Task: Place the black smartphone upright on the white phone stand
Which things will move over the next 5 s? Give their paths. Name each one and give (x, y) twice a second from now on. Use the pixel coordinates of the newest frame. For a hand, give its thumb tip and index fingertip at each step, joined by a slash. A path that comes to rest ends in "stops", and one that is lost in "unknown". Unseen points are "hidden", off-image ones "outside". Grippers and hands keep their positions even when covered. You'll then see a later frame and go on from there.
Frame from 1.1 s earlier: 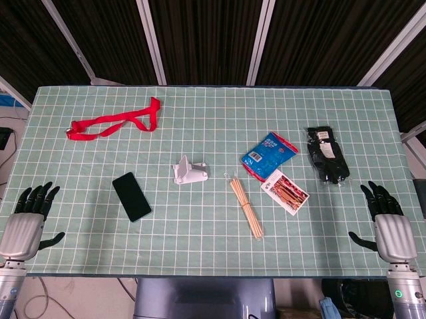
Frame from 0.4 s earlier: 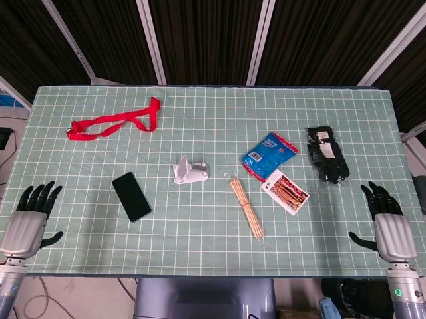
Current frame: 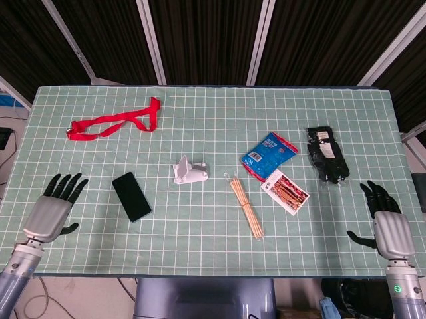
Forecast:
black smartphone: (132, 197) (132, 197) (132, 197) (132, 197) (132, 197) (131, 197) (130, 198) (131, 196) (136, 185) (151, 171) (169, 165)
left robot hand: (77, 225)/(87, 180) (99, 207)/(123, 170) (111, 209)/(136, 180) (112, 211)/(136, 183) (118, 212)/(144, 185) (122, 211)/(146, 188) (122, 209)/(145, 190) (123, 208)/(145, 188) (130, 199)/(149, 175) (152, 187)/(161, 159) (173, 180)/(173, 153)

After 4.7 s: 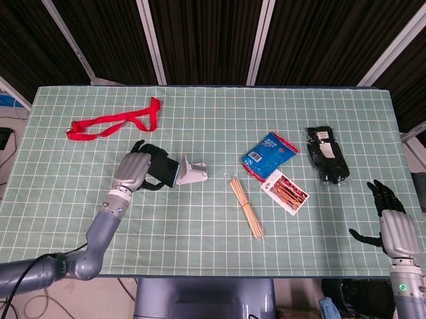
black smartphone: (159, 167) (175, 163) (179, 162) stops
left robot hand: (163, 184)/(167, 156) (180, 177)/(177, 152) (184, 175)/(181, 152) (185, 174)/(183, 151) (185, 174)/(183, 152) (186, 175)/(184, 154) (186, 176)/(184, 154) (182, 174)/(177, 148) (181, 177)/(172, 145) (171, 184)/(161, 144) (127, 196)/(121, 150)

